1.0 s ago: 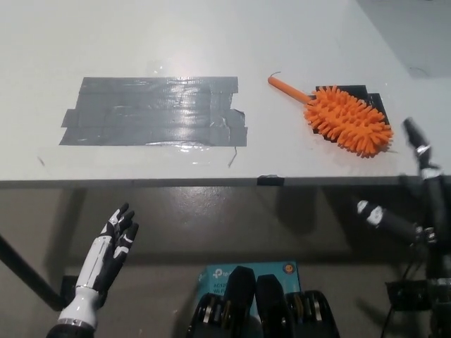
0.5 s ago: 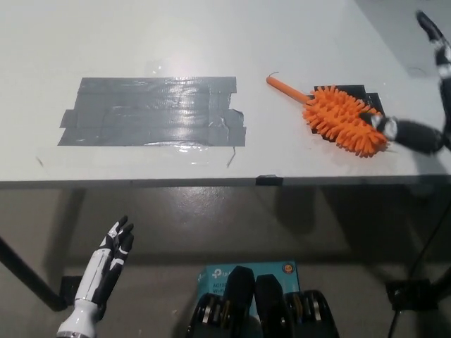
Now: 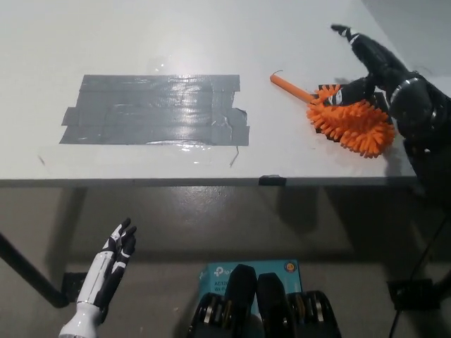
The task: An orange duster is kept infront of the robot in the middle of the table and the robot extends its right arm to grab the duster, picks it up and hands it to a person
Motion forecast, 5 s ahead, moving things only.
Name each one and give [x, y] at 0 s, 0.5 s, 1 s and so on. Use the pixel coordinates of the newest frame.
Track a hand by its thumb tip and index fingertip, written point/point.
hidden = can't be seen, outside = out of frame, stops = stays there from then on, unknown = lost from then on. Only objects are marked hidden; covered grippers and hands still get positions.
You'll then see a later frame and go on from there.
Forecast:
orange duster: [341, 118] [341, 118] [339, 116] [341, 104] [341, 104] [337, 107] [313, 98] [286, 93] [279, 93] [279, 90] hidden
left robot hand: [133, 237]/[129, 219] [137, 238]/[132, 218] [139, 238]/[134, 218] [140, 236]/[135, 215] [138, 233]/[135, 214] [136, 234]/[135, 215] [133, 233]/[135, 215] [133, 233]/[135, 215] [135, 231]/[135, 210] [138, 230]/[134, 208] [140, 226]/[134, 203]
right robot hand: [325, 103]/[333, 27] [330, 139]/[336, 77] [332, 136]/[337, 88] [335, 121]/[341, 83] [335, 118]/[344, 84] [333, 106]/[346, 91] [314, 93]/[324, 87] [290, 87]/[299, 81] [284, 89]/[292, 83] [283, 87]/[292, 81] [289, 66]/[278, 53]
human hand: outside outside outside outside outside outside outside outside [275, 51]/[254, 63] [277, 50]/[261, 54] outside

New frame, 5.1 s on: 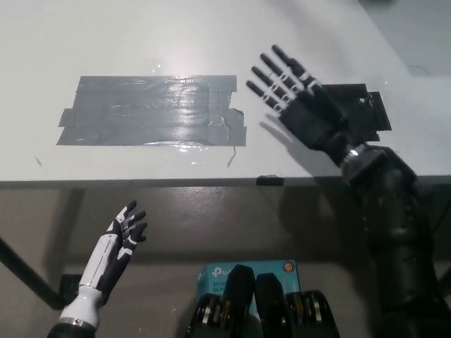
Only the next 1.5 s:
right robot hand: [291, 61]/[274, 46] [354, 127]/[335, 86] [355, 221]/[373, 165] [328, 246]/[354, 198]

